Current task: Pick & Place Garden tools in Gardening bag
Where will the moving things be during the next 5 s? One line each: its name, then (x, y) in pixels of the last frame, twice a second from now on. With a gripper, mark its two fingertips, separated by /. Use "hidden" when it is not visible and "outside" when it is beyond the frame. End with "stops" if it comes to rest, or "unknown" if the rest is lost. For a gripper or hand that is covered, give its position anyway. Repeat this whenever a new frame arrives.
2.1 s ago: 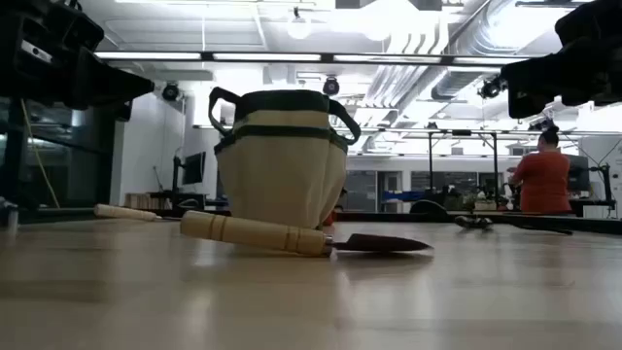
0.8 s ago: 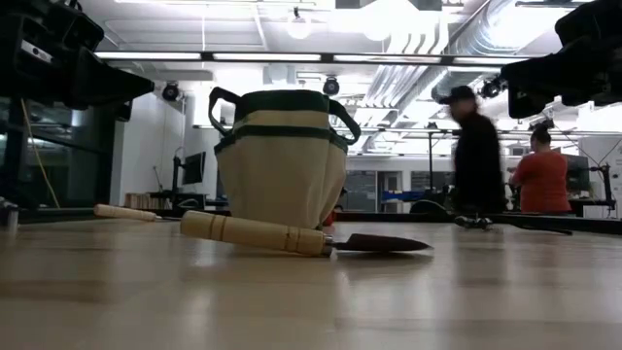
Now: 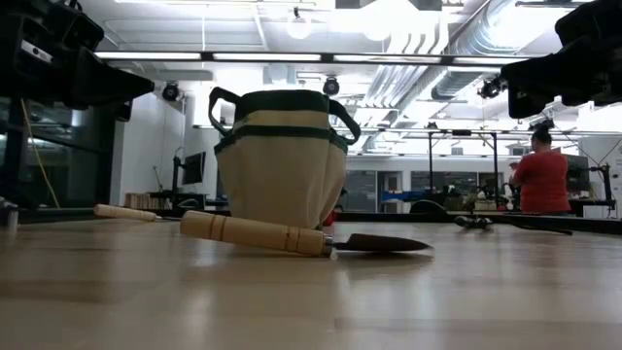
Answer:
robot's right gripper: (503, 73)/(502, 74) (503, 73)/(502, 74) (503, 73)/(502, 74) (480, 80)/(479, 81) (465, 97)/(465, 97) (480, 129)/(480, 129) (496, 166)/(496, 166) (492, 174)/(492, 174) (502, 196)/(512, 197) (509, 221)/(519, 218) (526, 236)/(535, 231)

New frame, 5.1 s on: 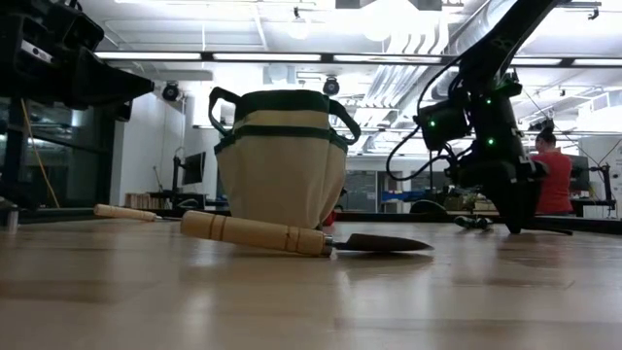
green-handled pruning shears: (474, 223) (474, 223) (474, 223) (474, 223) (468, 211) (467, 187) (462, 149) (446, 94) (429, 39) (392, 11) (354, 10)
robot's right gripper: (530, 239)/(539, 234) (525, 240)/(537, 238) (529, 240)/(533, 239) (530, 238)/(530, 238) (500, 189)/(500, 189) (491, 146)/(491, 146) (475, 91)/(475, 92) (458, 16)/(458, 16) outside outside outside

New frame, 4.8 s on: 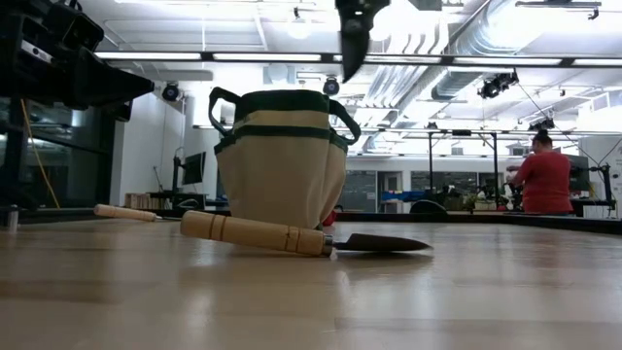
green-handled pruning shears: (362, 5) (342, 17) (323, 29) (303, 42) (286, 66) (290, 68) (294, 79) (295, 86) (294, 101) (293, 107) (292, 119)
robot's right gripper: outside outside outside outside outside outside outside outside (297, 10)/(297, 10) (294, 22)/(294, 22) (288, 44)/(288, 44)

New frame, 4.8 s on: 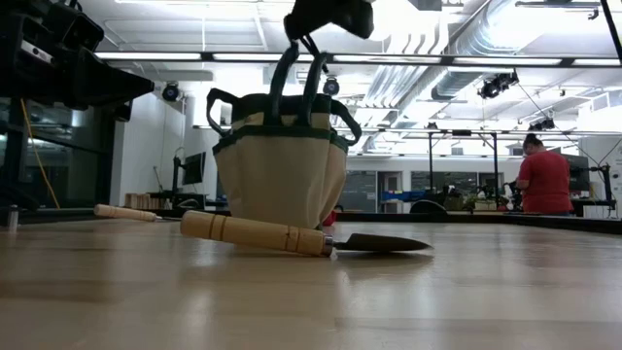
robot's right gripper: (291, 34)/(291, 35) (288, 50)/(288, 50) (292, 51)/(292, 51) (288, 48)/(294, 58) (287, 14)/(300, 40) (312, 24)/(316, 36) (302, 42)/(302, 42) (294, 53)/(294, 53) (290, 54)/(290, 54) (281, 51)/(281, 51) outside

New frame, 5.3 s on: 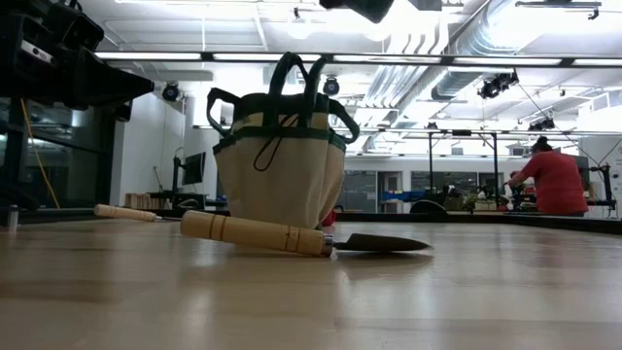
wooden-handled trowel: (303, 237) (303, 237) (303, 237) (303, 237) (303, 237) (300, 235) (308, 193) (351, 103) (372, 50) (362, 53) (352, 56)
robot's right gripper: outside/(321, 1) outside (258, 82)/(261, 106) (191, 182)/(210, 185) (216, 241)/(231, 234) (220, 245)/(229, 242) (204, 184)/(212, 188) (247, 30)/(254, 39) (329, 25)/(334, 32) outside/(330, 5) (331, 11)/(332, 18)

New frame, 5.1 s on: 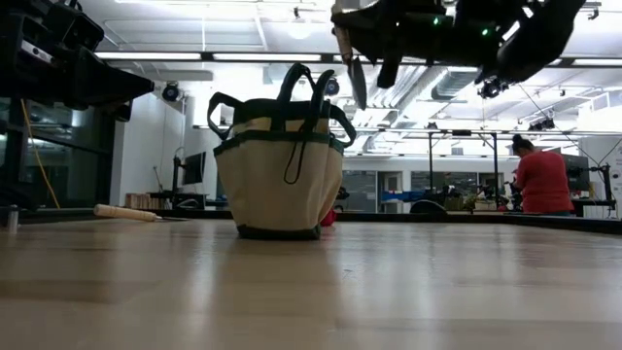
wooden-handled trowel: (350, 56) (340, 69) (331, 82) (322, 95) (324, 96) (321, 96) (318, 95) (313, 101) (311, 107) (314, 112) (316, 118)
robot's right gripper: (332, 19)/(333, 26) (314, 33)/(314, 39) (309, 60)/(310, 65) (308, 59)/(308, 64) (309, 60)/(309, 64) (309, 60)/(310, 65) (306, 58)/(307, 63) (300, 71)/(300, 76) (295, 71)/(295, 75) (293, 75)/(294, 83) (292, 80)/(294, 92)

